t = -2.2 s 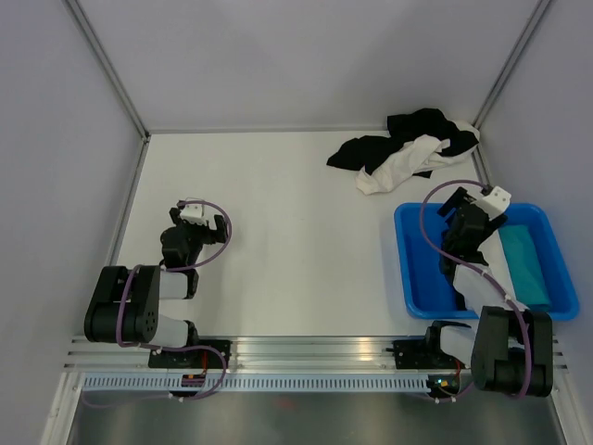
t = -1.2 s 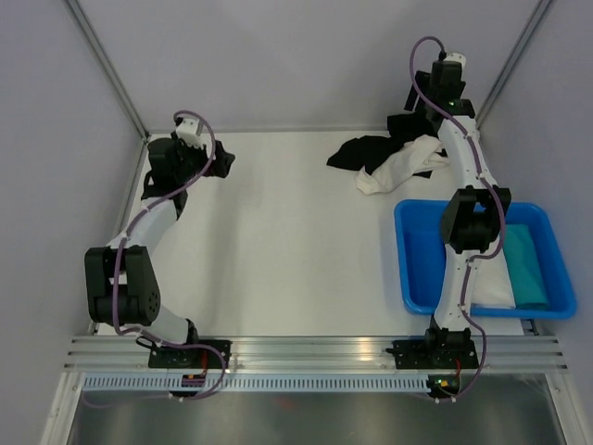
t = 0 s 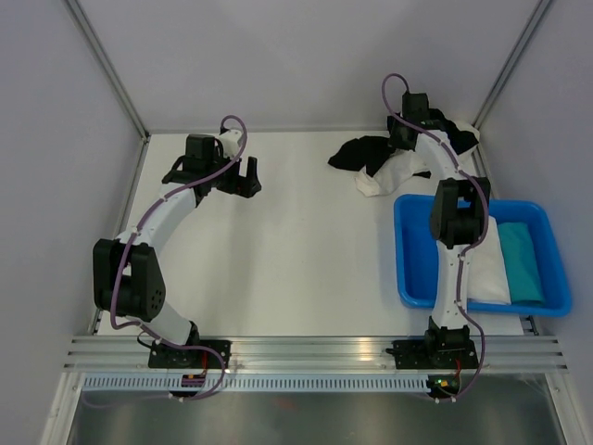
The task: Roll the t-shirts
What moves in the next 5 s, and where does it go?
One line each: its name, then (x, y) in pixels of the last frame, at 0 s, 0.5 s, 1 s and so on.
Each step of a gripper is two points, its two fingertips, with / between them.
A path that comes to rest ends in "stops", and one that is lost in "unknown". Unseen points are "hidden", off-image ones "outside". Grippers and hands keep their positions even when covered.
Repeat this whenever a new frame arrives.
black t-shirt with blue star: (406, 143) (411, 115) (344, 152) (273, 229) (265, 261) (265, 262) (265, 262) (252, 260) (246, 253) (270, 243) (287, 235)
crumpled cream t-shirt: (417, 162) (422, 169) (428, 172) stops
robot's left gripper: (236, 179)/(261, 187) (230, 169)/(255, 181) (221, 169)/(248, 182) (201, 160)/(233, 173) (200, 177)/(230, 190) (177, 238)/(207, 247) (165, 246)/(197, 253) (161, 247)/(194, 254) (97, 182)/(142, 186) (226, 233)/(246, 258) (251, 297)/(251, 319)
robot's right gripper: (395, 144)/(395, 144) (418, 50)/(418, 50) (329, 58)/(329, 58) (305, 62)/(305, 62) (309, 178)/(331, 175) (268, 319)/(284, 295) (252, 352)/(262, 323) (224, 315)/(224, 315) (254, 151)/(254, 151) (332, 187)/(332, 187) (338, 189)/(338, 189)

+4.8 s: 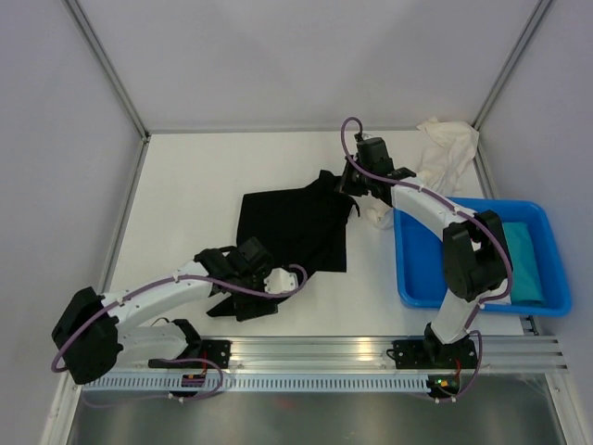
black t-shirt with blue star: (286, 235) (287, 231) (249, 212) (215, 213) (243, 232) (241, 231) (241, 231) (241, 229) (242, 227) (241, 223) (242, 221)
robot's left gripper: (252, 284)/(255, 315) (252, 268)/(252, 268) (163, 68)/(163, 68) (232, 74)/(232, 74) (240, 148)/(262, 173) (192, 266)/(210, 288) (189, 280)/(204, 298) (197, 275)/(197, 275) (173, 227)/(173, 227) (168, 147)/(168, 147) (166, 141)/(193, 153)
robot's right gripper: (337, 188)/(337, 188) (335, 191)/(335, 191) (266, 217)/(266, 217) (283, 226)/(283, 226) (308, 249)/(308, 249) (311, 247)/(311, 247) (311, 246)/(311, 246) (315, 240)/(315, 240) (321, 239)/(321, 239) (324, 237)/(324, 237) (324, 236)/(324, 236)

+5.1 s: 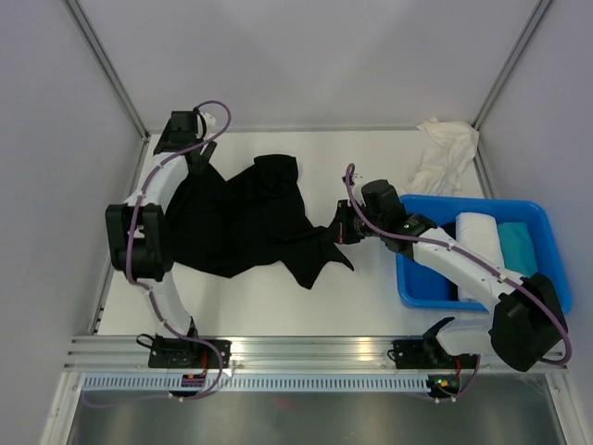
black t-shirt with blue star: (242, 221) (246, 204) (259, 195) (270, 202) (270, 205) (266, 207) (266, 210) (267, 210) (268, 210) (271, 209) (278, 205)
robot's left gripper: (166, 152)/(193, 165) (189, 240)/(209, 257) (206, 242)/(226, 262) (226, 254)/(227, 256) (193, 218)/(193, 218) (185, 204)/(190, 208) (179, 204)/(195, 214) (191, 250)/(208, 263) (197, 243)/(201, 246) (186, 240)/(186, 240) (155, 198)/(155, 198)
robot's right gripper: (323, 236)/(323, 236) (307, 193)/(307, 193) (282, 127)/(282, 127) (283, 132)/(283, 132) (322, 137)/(322, 137) (319, 143)/(319, 143) (319, 150)/(319, 150) (322, 164)/(322, 164) (323, 163)/(323, 163) (333, 162)/(333, 162) (379, 151)/(379, 151)

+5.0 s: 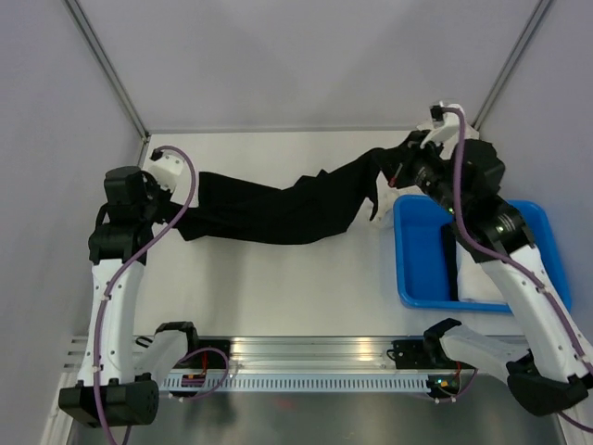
black t-shirt with blue star: (278, 205) (287, 213) (287, 205) (278, 145) (274, 124) (280, 173) (271, 197) (247, 223) (245, 228) stops
robot's left gripper: (155, 197)/(155, 197) (176, 178)/(176, 178) (181, 157)/(181, 157) (172, 74)/(172, 74) (157, 71)/(157, 71) (180, 144)/(180, 144) (150, 240)/(150, 240) (154, 278)/(154, 278) (150, 266)/(150, 266) (151, 263)/(151, 263) (155, 262)/(155, 262)
robot's right gripper: (375, 152)/(375, 152) (362, 158)/(362, 158) (352, 135)/(352, 135) (345, 55)/(345, 55) (380, 79)/(380, 79) (372, 179)/(372, 179) (357, 233)/(357, 233) (347, 258)/(347, 258) (327, 260)/(327, 260) (349, 239)/(355, 240) (331, 264)/(338, 261)

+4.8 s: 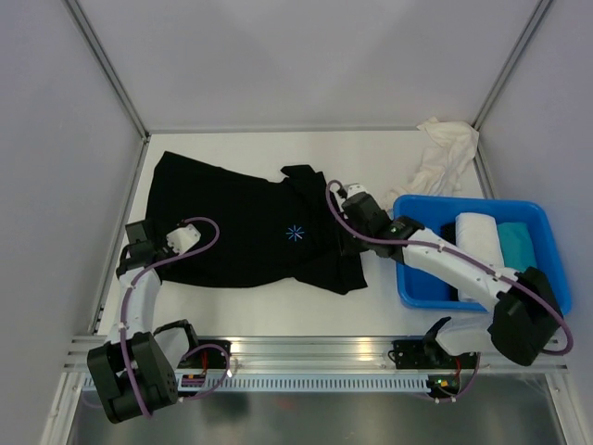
robot's left gripper: (154, 260)/(154, 260) (156, 264)/(156, 264) (156, 265)/(156, 265) (151, 270)/(151, 270) (149, 280)/(149, 280) (142, 259)/(153, 274) (160, 208)/(175, 215) (161, 208)/(175, 212) (160, 205)/(174, 209) stops
robot's right gripper: (338, 246)/(347, 244) (329, 292)/(340, 286) (321, 296)/(321, 296) (323, 323)/(323, 323) (310, 326)/(322, 316) (303, 219)/(303, 219) (295, 171)/(311, 166) (295, 186)/(298, 184) (312, 174)/(312, 174) (343, 164)/(343, 164) (364, 170)/(364, 170)

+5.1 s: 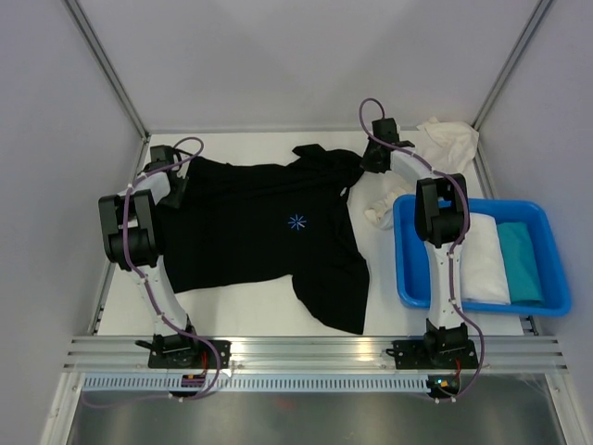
robot's left gripper: (160, 202)/(173, 206) (160, 200)/(173, 204) (160, 200)/(173, 204) (160, 200)/(173, 204) (160, 199)/(173, 203) (160, 196)/(173, 201) (165, 194)/(179, 200) (161, 173)/(180, 178) (155, 168)/(174, 170) stops
robot's right gripper: (364, 168)/(364, 168) (364, 149)/(374, 151) (336, 203)/(354, 201) (344, 215)/(344, 215) (369, 212)/(369, 212) (374, 214)/(374, 214) (353, 166)/(355, 166) (327, 143)/(340, 145) (329, 155)/(333, 156) (331, 142)/(331, 142) (337, 122)/(342, 126)

